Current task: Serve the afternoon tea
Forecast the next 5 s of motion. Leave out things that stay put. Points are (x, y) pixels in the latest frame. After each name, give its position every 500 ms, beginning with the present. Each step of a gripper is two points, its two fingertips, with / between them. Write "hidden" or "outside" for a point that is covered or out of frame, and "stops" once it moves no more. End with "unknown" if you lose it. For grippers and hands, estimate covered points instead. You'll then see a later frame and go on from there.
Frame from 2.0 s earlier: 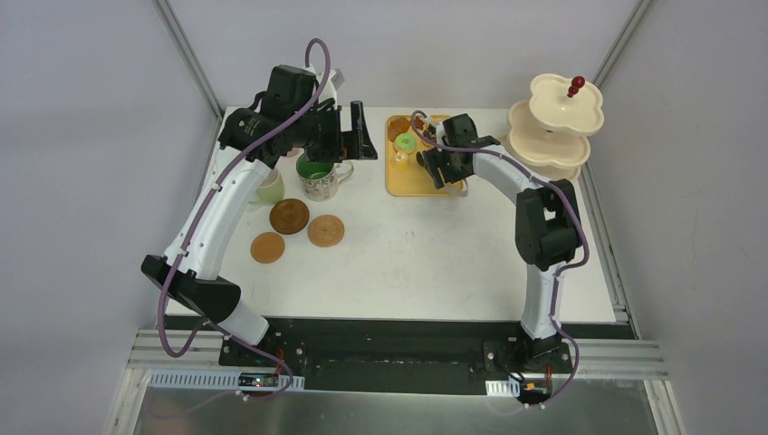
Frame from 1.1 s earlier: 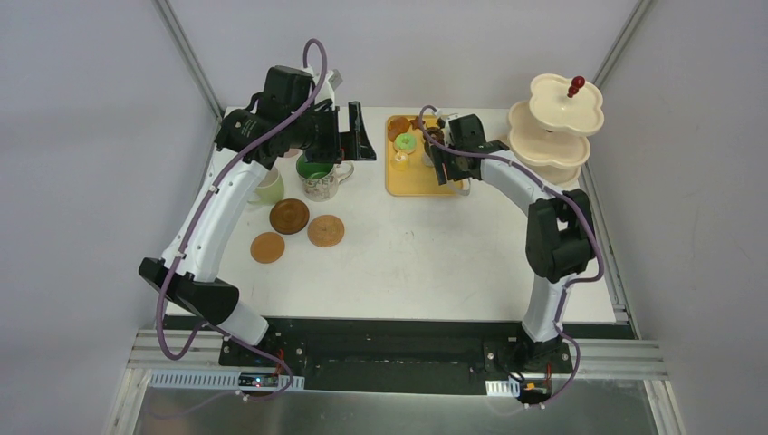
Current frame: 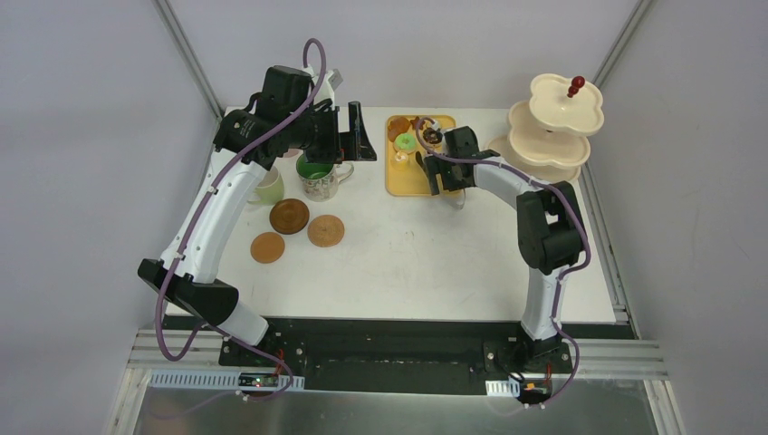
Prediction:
black-tipped metal tongs: (443, 178) (444, 181) (455, 176) (480, 180) (496, 183) (499, 185) (499, 185) (497, 185) (497, 185) (501, 186) (504, 187)
robot's right gripper: (434, 189)/(458, 179) (441, 187)/(448, 184) (451, 181)/(456, 180) (484, 190)/(490, 190) (498, 187)/(505, 188) (492, 180)/(514, 181) (486, 183)/(518, 184) (485, 193)/(507, 194) (489, 192)/(502, 193) (493, 192)/(505, 194) (495, 194)/(508, 196)

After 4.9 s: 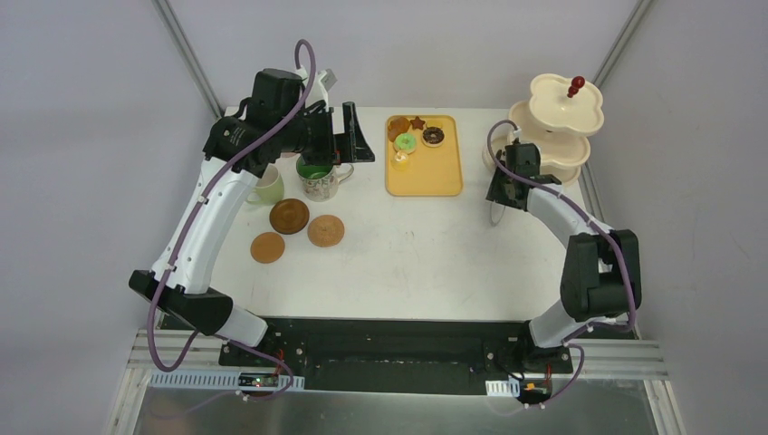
black-tipped metal tongs: (503, 187) (507, 187) (506, 189) (504, 190) (504, 190) (504, 190) (506, 186) (507, 184) (502, 181) (484, 191) (444, 191)
robot's left gripper: (343, 158)/(374, 156) (344, 161)/(375, 157) (344, 162)/(374, 158) (343, 162)/(374, 159) (343, 161)/(374, 159) (343, 161)/(374, 159) (343, 160)/(374, 158) (343, 160)/(374, 158) (343, 161)/(374, 158) (344, 166)/(374, 163) (360, 213)/(382, 196)
robot's right gripper: (492, 195)/(505, 197) (504, 194)/(516, 197) (501, 189)/(517, 194) (493, 186)/(518, 194) (512, 192)/(523, 202) (506, 195)/(513, 204) (507, 193)/(509, 195) (509, 191)/(509, 192) (503, 189)/(503, 189) (500, 201)/(500, 201) (454, 206)/(454, 206)

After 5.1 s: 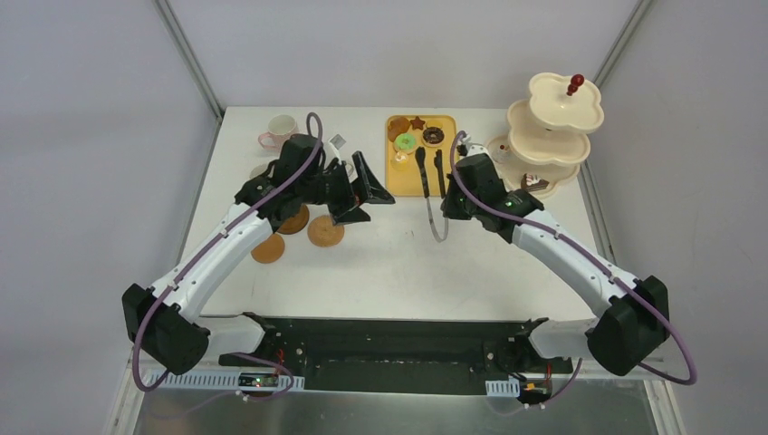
black-tipped metal tongs: (433, 191) (424, 194) (425, 192) (424, 188) (425, 184) (418, 186) (410, 186) (403, 186) (397, 186) stops
robot's left gripper: (372, 215)/(394, 199) (397, 200)/(421, 186) (415, 197)/(430, 189) (415, 194)/(415, 194) (413, 187)/(414, 186) (409, 195)/(410, 194) (398, 199)/(399, 198) (395, 193)/(396, 192) (388, 192)/(388, 192) stops
robot's right gripper: (441, 205)/(441, 205) (431, 207)/(431, 207) (429, 202)/(429, 202) (432, 198)/(432, 198) (444, 194)/(444, 194) (426, 195)/(444, 198) (477, 166)/(506, 174) (545, 163)/(563, 188) (584, 148)/(595, 167) (578, 156)/(582, 165) (574, 162)/(575, 164)

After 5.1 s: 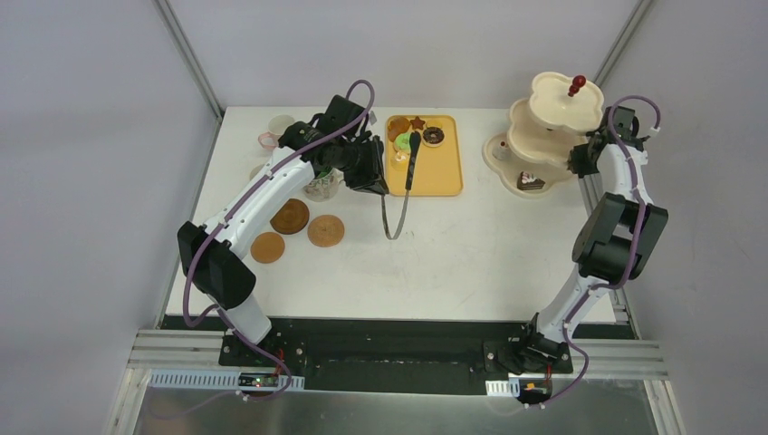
black-tipped metal tongs: (396, 185) (394, 190) (386, 197) (381, 202) (383, 201) (391, 200) (397, 200) stops
chocolate cake slice: (530, 181) (516, 185) (507, 187) (502, 185) (504, 184) hidden (504, 184) stops
robot's left gripper: (388, 191)/(389, 190) (387, 196)/(388, 196) (377, 204)/(378, 204) (371, 208)/(372, 208) (380, 206)/(381, 205) (379, 210)/(380, 210) (388, 212)/(389, 211) (389, 212)/(390, 211) (390, 212)/(391, 211) (391, 210)/(392, 209) (385, 207)/(395, 201)
robot's right gripper: (573, 162)/(573, 164) (550, 172)/(549, 174) (547, 183)/(546, 185) (539, 159)/(532, 184) (538, 167)/(537, 201) (423, 209)/(452, 210) (391, 237)/(419, 213) (386, 227)/(415, 203) (389, 218)/(416, 199) (390, 217)/(408, 205) (394, 221)/(408, 212)

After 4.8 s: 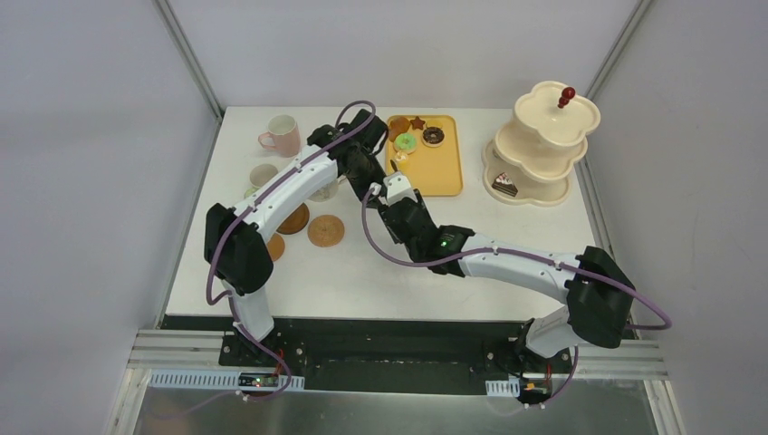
black-tipped metal tongs: (394, 202) (401, 208) (430, 200) (423, 167) (416, 165) (412, 166) (406, 166) (411, 165) (424, 165) (453, 179) (498, 208)
small yellow cupcake: (401, 160) (401, 160) (401, 160) (401, 160) (401, 160) (401, 160) hidden hidden hidden hidden (482, 177)
robot's left gripper: (387, 207)/(394, 203) (367, 199)/(391, 184) (320, 177)/(348, 160) (319, 185)/(346, 170) (316, 185)/(344, 172) (317, 185)/(345, 172) (317, 186)/(345, 172) (317, 187)/(344, 174) (317, 187)/(344, 174) (325, 193)/(351, 180) (338, 205)/(362, 193)
robot's right gripper: (393, 220)/(408, 211) (398, 222)/(410, 215) (419, 212)/(432, 208) (415, 175)/(432, 175) (409, 174)/(427, 174) (406, 177)/(424, 176) (401, 179)/(417, 175) (404, 179)/(416, 176) (411, 175)/(424, 173) (445, 188)/(459, 188) (487, 222)/(502, 223)

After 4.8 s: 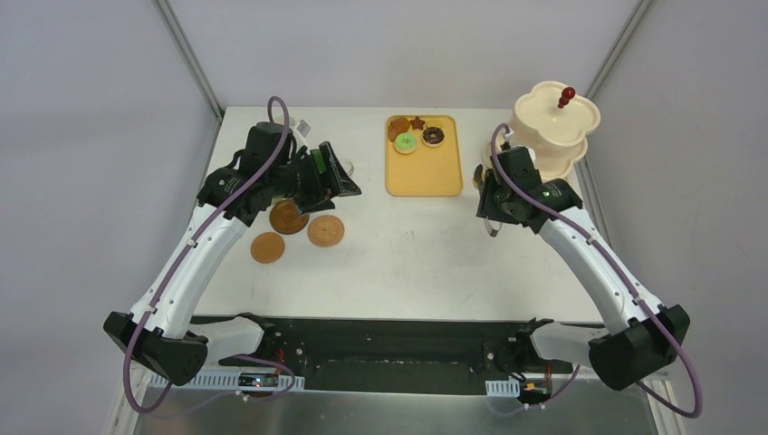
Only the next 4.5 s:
black-tipped metal tongs: (487, 202) (522, 221) (553, 215) (569, 197) (565, 200) (560, 202) (557, 197) (552, 190) (550, 190) (552, 200)
small yellow cupcake: (482, 177) hidden hidden (577, 173) (569, 182) hidden hidden hidden hidden hidden
robot's left gripper: (336, 202)/(360, 190) (338, 206)/(362, 193) (337, 203)/(361, 192) (336, 205)/(360, 194) (336, 209)/(361, 198) (333, 218)/(357, 208) (324, 228)/(349, 222) (317, 234)/(343, 230) (317, 231)/(344, 226) (317, 225)/(344, 220)
robot's right gripper: (478, 210)/(493, 211) (507, 233)/(521, 236) (547, 225)/(559, 232) (563, 198)/(574, 207) (556, 203)/(566, 210) (543, 205)/(555, 210) (547, 203)/(560, 206) (548, 193)/(561, 195) (546, 191)/(564, 194) (546, 202)/(565, 206)

